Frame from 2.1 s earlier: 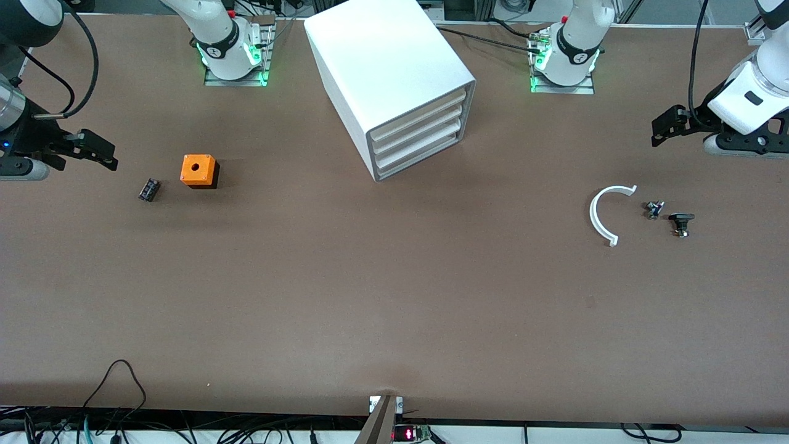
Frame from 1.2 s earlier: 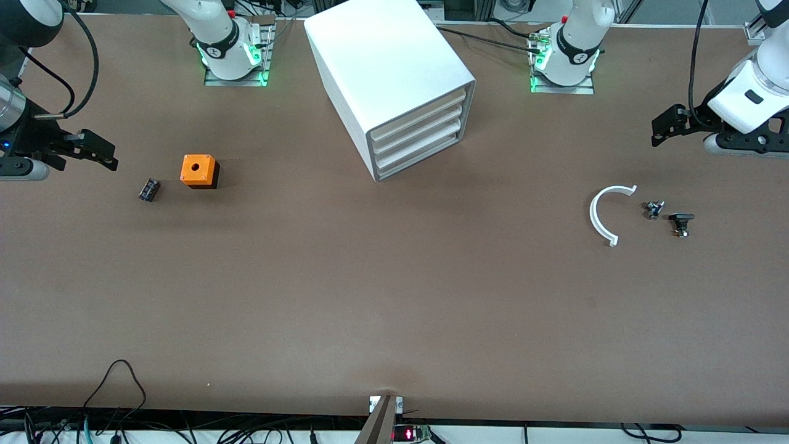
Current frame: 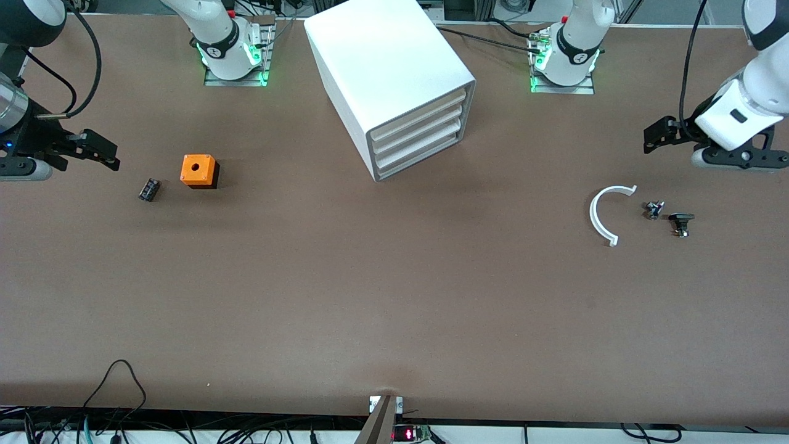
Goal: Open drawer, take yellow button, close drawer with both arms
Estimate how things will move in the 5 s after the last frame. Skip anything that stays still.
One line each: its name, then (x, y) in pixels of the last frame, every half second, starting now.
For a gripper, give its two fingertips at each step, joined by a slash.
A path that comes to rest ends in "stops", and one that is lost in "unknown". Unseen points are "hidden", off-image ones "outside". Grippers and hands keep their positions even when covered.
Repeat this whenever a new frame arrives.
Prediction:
white drawer: (404, 80) (404, 80) (404, 80) (404, 80) (404, 80) (404, 80) (404, 80) (404, 80) (428, 124) (438, 142) (439, 144)
yellow button with black body: hidden hidden hidden hidden hidden hidden hidden hidden (427, 138) (436, 157) (436, 160)
robot's left gripper: (647, 149)/(693, 152) (629, 159)/(672, 163) (567, 160)/(598, 165) (491, 131)/(515, 139) (466, 109)/(483, 122) (446, 99)/(464, 114) (443, 99)/(454, 109) (443, 101)/(448, 105) (470, 139)/(474, 142) (484, 160)/(498, 168) (522, 195)/(542, 203)
robot's right gripper: (67, 166)/(115, 166) (67, 166)/(115, 166) (67, 166)/(115, 166) (67, 166)/(115, 166) (67, 166)/(115, 166) (68, 166)/(116, 166) (72, 169)/(119, 169) (73, 171)/(121, 171) (74, 171)/(121, 171) (90, 179)/(136, 177) (120, 185)/(166, 179)

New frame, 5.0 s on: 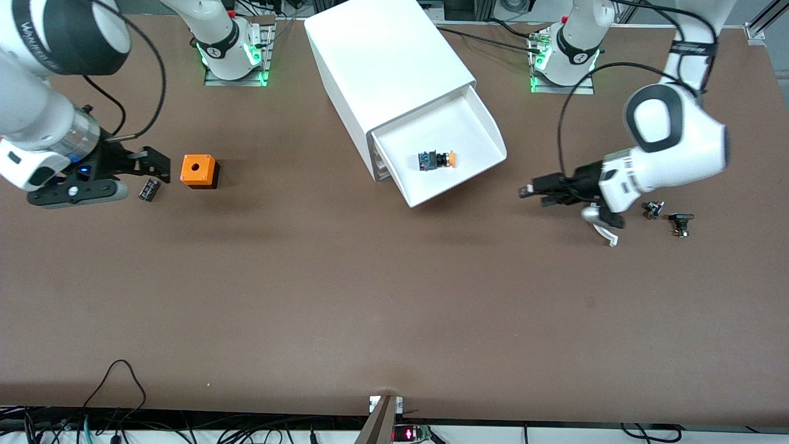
yellow button with black body: (436, 160) (436, 160) (436, 160) (436, 160) (436, 160) (436, 160) (436, 160) (436, 160) (440, 159) (426, 174) (349, 218)
robot's left gripper: (519, 194)/(539, 202) (597, 188)/(628, 202) (664, 154)/(706, 167) (669, 143)/(718, 147) (667, 145)/(715, 148) (666, 147)/(715, 150) (668, 147)/(716, 150) (669, 148)/(717, 150) (670, 148)/(718, 150) (670, 148)/(719, 150) (657, 149)/(705, 152)
robot's right gripper: (118, 185)/(164, 179) (179, 183)/(222, 170) (305, 172)/(340, 145) (397, 173)/(414, 138) (424, 174)/(429, 139) (426, 179)/(426, 144) (427, 180)/(425, 148) (427, 174)/(426, 157) (427, 175)/(426, 160) (420, 176)/(424, 162) (329, 226)/(343, 213)

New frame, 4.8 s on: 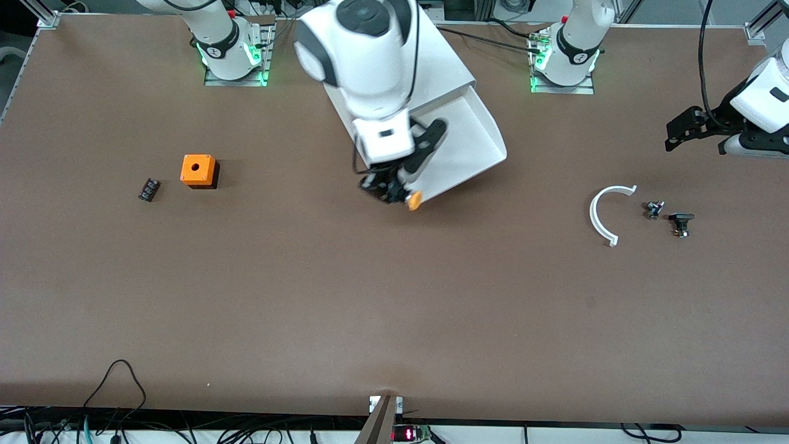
white drawer: (439, 144) (439, 144) (439, 144) (439, 144) (439, 144) (424, 118) (410, 92) (405, 82) stops
yellow button with black body: (403, 195) (282, 247) (211, 249) (187, 238) (182, 230) stops
robot's left gripper: (668, 147)/(716, 151) (637, 155)/(684, 157) (561, 180)/(603, 175) (498, 198)/(533, 190) (483, 199)/(516, 190) (440, 165)/(472, 156) (419, 133)/(451, 125) (432, 145)/(463, 135) (532, 200)/(566, 195) (641, 162)/(684, 164) (668, 149)/(717, 151)
robot's right gripper: (385, 202)/(395, 188) (263, 241)/(280, 232) (197, 238)/(214, 233) (171, 232)/(186, 227) (172, 222)/(186, 217) (166, 225)/(187, 217) (162, 232)/(196, 220) (171, 213)/(209, 205) (100, 204)/(153, 199) (38, 185)/(91, 185) (44, 154)/(96, 157)

